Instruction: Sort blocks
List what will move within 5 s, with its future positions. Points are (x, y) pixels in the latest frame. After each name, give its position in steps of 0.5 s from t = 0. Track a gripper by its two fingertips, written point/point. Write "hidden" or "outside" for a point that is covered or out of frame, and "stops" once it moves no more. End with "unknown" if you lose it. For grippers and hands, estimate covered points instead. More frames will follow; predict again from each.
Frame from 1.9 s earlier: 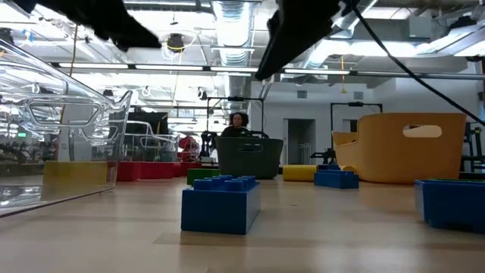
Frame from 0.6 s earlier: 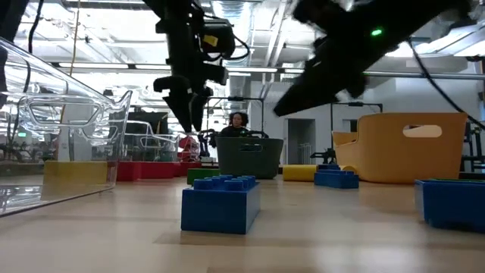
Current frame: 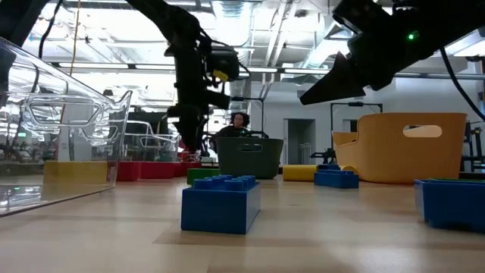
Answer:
red block: (189, 169) (189, 169) (183, 169) (180, 163) (184, 124) (154, 128) (133, 138) (126, 164) stops
robot's left gripper: (197, 150)/(191, 155) (191, 167)/(184, 172) (188, 173)/(182, 177) (192, 165)/(187, 169) (191, 126)/(187, 128) (158, 114)/(159, 116) (130, 145)/(133, 147) (138, 134)/(143, 136) (188, 115)/(189, 117) (178, 147)/(180, 148) (177, 161)/(180, 164)

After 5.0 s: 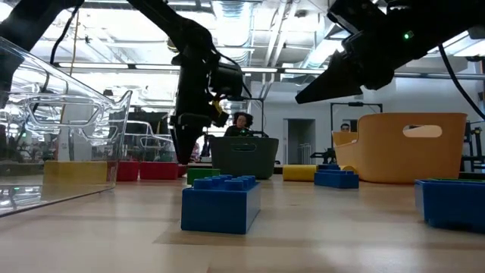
red block: (158, 171) (158, 171) (158, 171) (158, 166) (158, 162) (174, 91) (119, 115) (119, 135) (118, 155) (118, 167) (118, 167)
robot's left gripper: (177, 161)/(180, 164) (164, 167)/(166, 168) (174, 144)/(169, 144) (163, 171)/(157, 173) (168, 162)/(164, 163) (181, 89)/(181, 91) (128, 128)/(131, 129) (132, 137)/(138, 141) (177, 95)/(178, 97) (177, 89)/(174, 91) (173, 76)/(171, 77)
robot's right gripper: (297, 99)/(299, 97) (297, 97)/(300, 96) (296, 96)/(299, 94) (295, 94)/(298, 93) (295, 94)/(298, 93) (293, 95)/(297, 94) (286, 86)/(291, 87) (285, 93)/(289, 92) (269, 92)/(266, 95) (200, 145)/(209, 144) (204, 174)/(212, 167)

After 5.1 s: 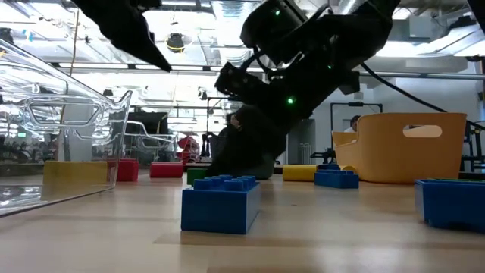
green block: (203, 177) (206, 177) (217, 171) hidden hidden hidden hidden hidden hidden hidden hidden
robot's left gripper: (171, 69)/(169, 68) (179, 63)/(179, 61) (182, 59)/(183, 53) (183, 71)/(183, 69) (165, 48)/(165, 41) (179, 53)/(184, 51) (194, 68)/(197, 62) (196, 64)/(199, 58) stops
robot's right gripper: (204, 177)/(212, 170) (203, 182)/(210, 177) (216, 172)/(218, 169) (265, 128)/(265, 127) (346, 96)/(348, 96) (375, 123)/(380, 122) (386, 155)/(395, 153) (343, 114)/(353, 113) (306, 90)/(313, 94) (328, 121)/(332, 123) (343, 110)/(333, 114)

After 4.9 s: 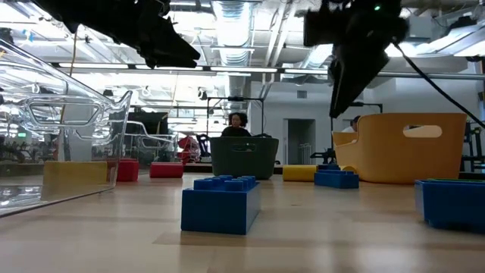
blue studded brick: (336, 179) (336, 179) (336, 179) (336, 179) (336, 179) (336, 179) (335, 179) (320, 165) (274, 108) (244, 87) (249, 98)
robot's left gripper: (196, 64)/(199, 57) (194, 65)/(196, 59) (196, 59)/(198, 53) (193, 65)/(195, 59) (192, 67)/(193, 62) (191, 69)/(192, 64) (190, 68)/(191, 64) (190, 68)/(191, 64) (195, 61)/(196, 56) (195, 60)/(198, 55) (194, 65)/(200, 61)
robot's right gripper: (338, 111)/(333, 116) (351, 111)/(340, 114) (357, 123)/(348, 126) (342, 166)/(353, 162) (316, 170)/(332, 168) (325, 170)/(343, 165) (327, 184)/(345, 178) (327, 184)/(332, 181) (274, 111)/(278, 112) (237, 84)/(240, 85) (247, 100)/(249, 102)

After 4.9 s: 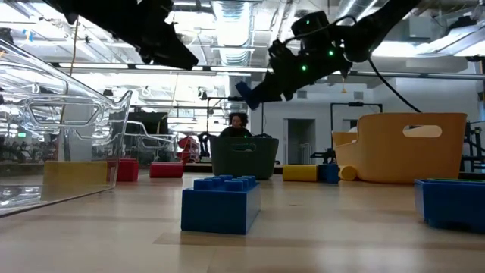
blue studded brick: (249, 96) (253, 106) (255, 120) (249, 140) hidden hidden hidden hidden hidden hidden hidden
yellow cylinder: (300, 173) (300, 173) (300, 173) (300, 173) (300, 173) (300, 173) (300, 173) (301, 173) (302, 173) (277, 140) (244, 98)
robot's left gripper: (193, 66)/(198, 62) (198, 62)/(204, 58) (197, 65)/(202, 61) (195, 71)/(199, 68) (193, 74)/(197, 72) (190, 80)/(193, 79) (191, 78)/(194, 76) (192, 75)/(195, 74) (192, 71)/(196, 69) (198, 65)/(193, 62) (223, 75)/(220, 76)
robot's right gripper: (245, 97)/(247, 99) (254, 114)/(254, 115) (255, 116)/(256, 117) (248, 148)/(250, 149) (250, 141)/(254, 145) (286, 134)/(286, 136) (300, 159)/(298, 159) (301, 172)/(300, 169) (308, 184)/(307, 181) (277, 150)/(277, 150) (237, 100)/(239, 100)

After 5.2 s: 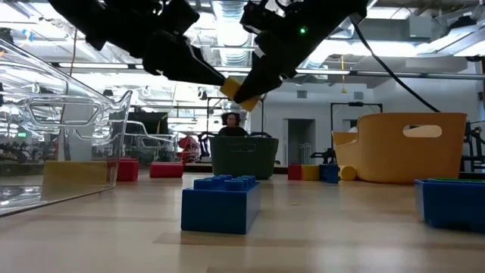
yellow cylinder: (239, 93) (231, 81) (217, 71) (174, 83) (112, 108) (50, 133) (48, 173) (66, 175) stops
clear plastic bin: (61, 135) (61, 135) (61, 135) (61, 132) (62, 127) (63, 122) (58, 138) stops
robot's left gripper: (227, 81)/(223, 82) (230, 77)/(227, 77) (226, 79)/(223, 79) (161, 24)/(150, 15) (49, 81)/(20, 63) (23, 171)/outside (64, 126)/(10, 113) (123, 87)/(112, 86) (165, 132)/(163, 133) (163, 166)/(159, 169) (165, 172)/(161, 176)
robot's right gripper: (236, 100)/(239, 99) (226, 87)/(229, 86) (226, 87)/(232, 88) (262, 129)/(267, 125) (268, 141)/(273, 136) (267, 141)/(272, 135) (265, 139)/(271, 134) (260, 133)/(265, 129) (264, 135)/(269, 130) (268, 138)/(273, 131) (268, 138)/(272, 131)

